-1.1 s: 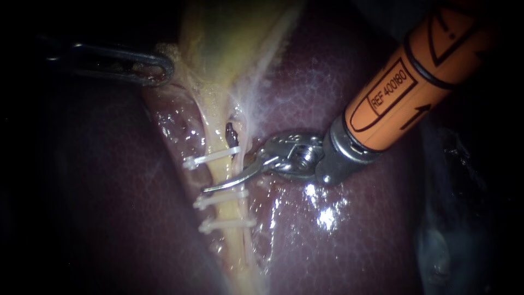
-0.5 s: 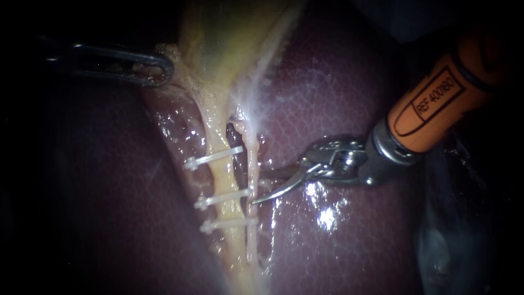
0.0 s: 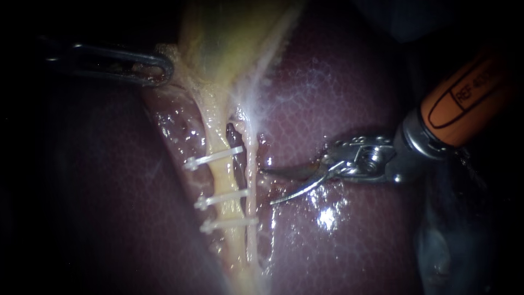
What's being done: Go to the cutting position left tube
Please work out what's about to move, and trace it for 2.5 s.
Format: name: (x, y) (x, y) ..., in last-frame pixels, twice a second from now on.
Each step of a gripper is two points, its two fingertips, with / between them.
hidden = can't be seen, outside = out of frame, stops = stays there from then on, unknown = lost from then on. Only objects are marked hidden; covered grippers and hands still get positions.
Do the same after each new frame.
yellowish tube with white clips: (227, 187) (227, 187) (225, 187) (217, 188) (212, 187) (207, 186)
right gripper: (271, 203)/(260, 171) (245, 200)/(237, 167) (224, 194)/(223, 166) (197, 201)/(196, 171) (181, 203)/(174, 173) (169, 205)/(155, 173)

